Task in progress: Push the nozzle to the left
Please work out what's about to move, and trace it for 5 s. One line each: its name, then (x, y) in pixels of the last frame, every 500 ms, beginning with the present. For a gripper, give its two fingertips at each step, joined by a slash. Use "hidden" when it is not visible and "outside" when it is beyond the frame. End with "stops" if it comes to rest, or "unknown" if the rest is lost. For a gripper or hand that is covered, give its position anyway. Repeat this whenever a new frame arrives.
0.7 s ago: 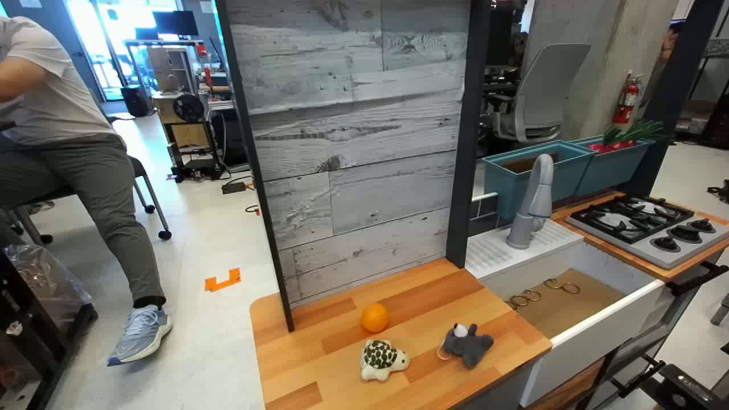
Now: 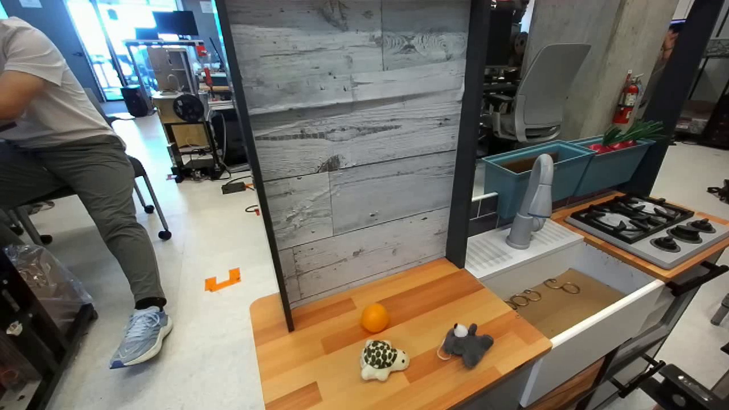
gripper: outside outside (646, 61)/(557, 71) (591, 137)/(521, 149) (555, 165)/(496, 174) (557, 175)/(502, 185) (578, 195)/(524, 207) (582, 204)/(529, 217) (559, 202)/(511, 215) (548, 208)/(502, 223) (522, 203)/(477, 216)

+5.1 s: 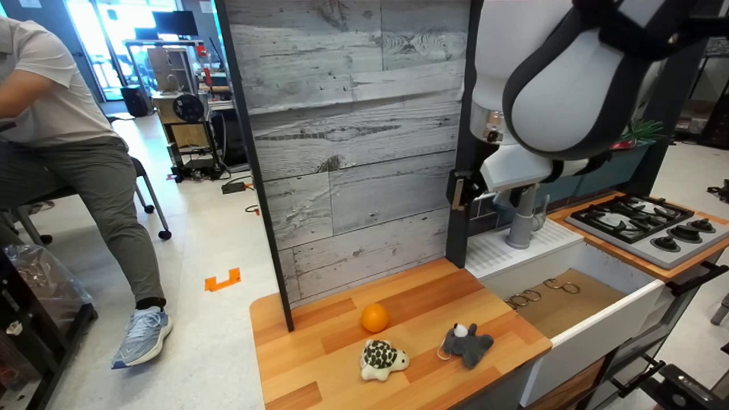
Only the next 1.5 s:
gripper: (512, 204)/(466, 216) (495, 201)/(450, 210) (517, 218)/(469, 233) (567, 212)/(516, 231)

